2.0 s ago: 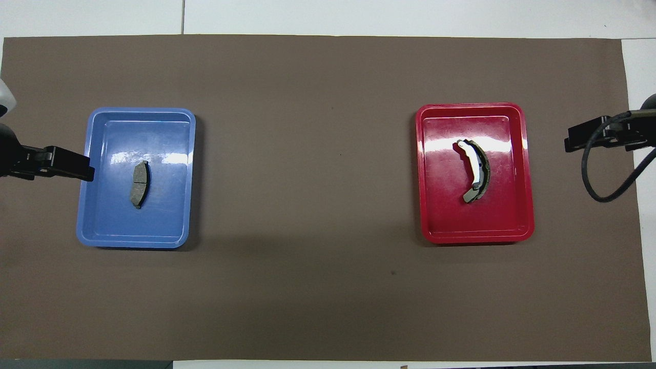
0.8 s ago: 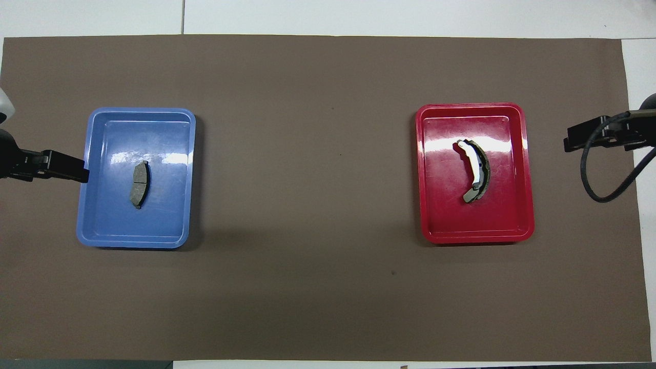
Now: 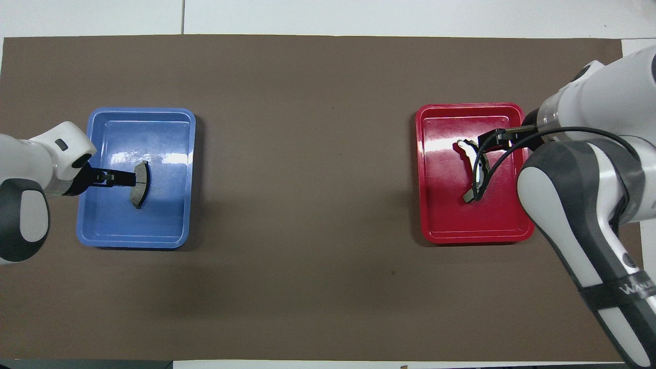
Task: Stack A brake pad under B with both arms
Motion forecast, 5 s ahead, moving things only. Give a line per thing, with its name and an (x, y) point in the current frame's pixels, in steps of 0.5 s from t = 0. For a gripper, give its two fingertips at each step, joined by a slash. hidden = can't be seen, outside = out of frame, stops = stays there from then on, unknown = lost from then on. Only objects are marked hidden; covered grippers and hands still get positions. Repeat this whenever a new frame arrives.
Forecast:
small dark brake pad: (140, 183) (140, 183) (140, 183) (140, 184) (144, 183) (176, 168) (253, 174) hidden hidden hidden hidden
long curved brake shoe: (476, 170) (476, 170) (476, 170) (476, 170) (476, 170) (476, 170) (476, 170) (488, 156) (503, 155) (511, 155) (514, 155)
robot's left gripper: (130, 179)/(90, 178) (150, 180)/(114, 179) (156, 181)/(123, 180) (148, 180)/(131, 180) (142, 180)/(127, 180) (167, 158)/(151, 160) (262, 164)/(245, 167) (319, 189)/(302, 193) (346, 191)/(331, 194) (348, 185)/(333, 188) (347, 181)/(332, 184)
robot's right gripper: (529, 145)/(484, 149) (509, 163)/(469, 166) (498, 171)/(464, 173) (500, 173)/(468, 174) (494, 173)/(469, 175) (490, 174)/(471, 175) (489, 174)/(473, 175) (502, 159)/(485, 160) (518, 157)/(499, 159) (526, 156)/(507, 158) (530, 157)/(511, 159)

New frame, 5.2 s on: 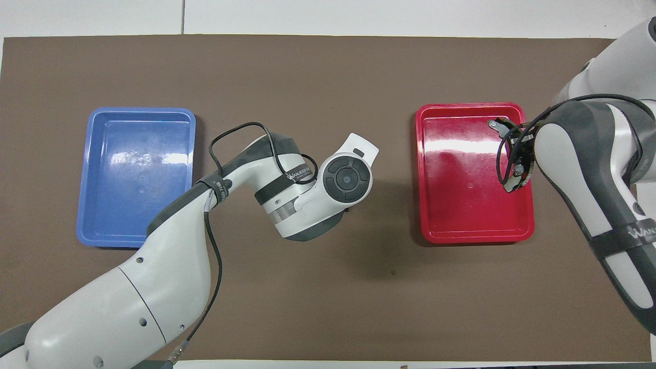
long curved brake shoe: (514, 155) (489, 155) (420, 161) (358, 175) (342, 182) (343, 183) (343, 185) (341, 188) stops
robot's left gripper: (346, 176)/(327, 180) (334, 156)/(297, 166) (261, 150)/(212, 155) (112, 154)/(55, 157) (109, 166)/(53, 168) (111, 167)/(55, 170) stops
robot's right gripper: (530, 157)/(511, 159) (522, 156)/(503, 159) (433, 159)/(415, 164) (367, 177)/(350, 181) (356, 182)/(341, 185) (358, 185)/(342, 188) (358, 186)/(342, 189) (357, 189)/(341, 192) (356, 192)/(341, 195) (376, 175)/(338, 181) (477, 157)/(434, 154)

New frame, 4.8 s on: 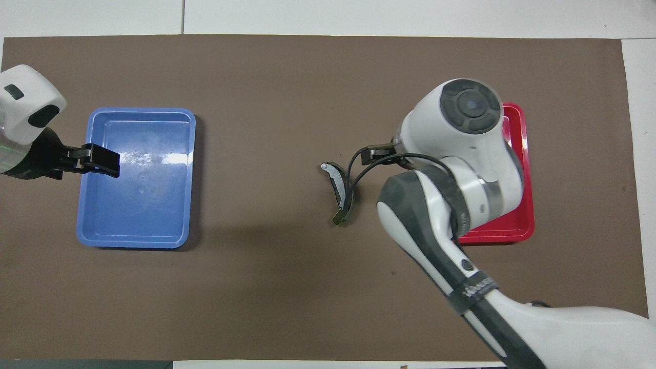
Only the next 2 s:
robot's right gripper: (417, 160)/(377, 162) (542, 165)/(494, 161) (607, 177)/(552, 177) (629, 176)/(572, 174) (652, 178)/(593, 175)

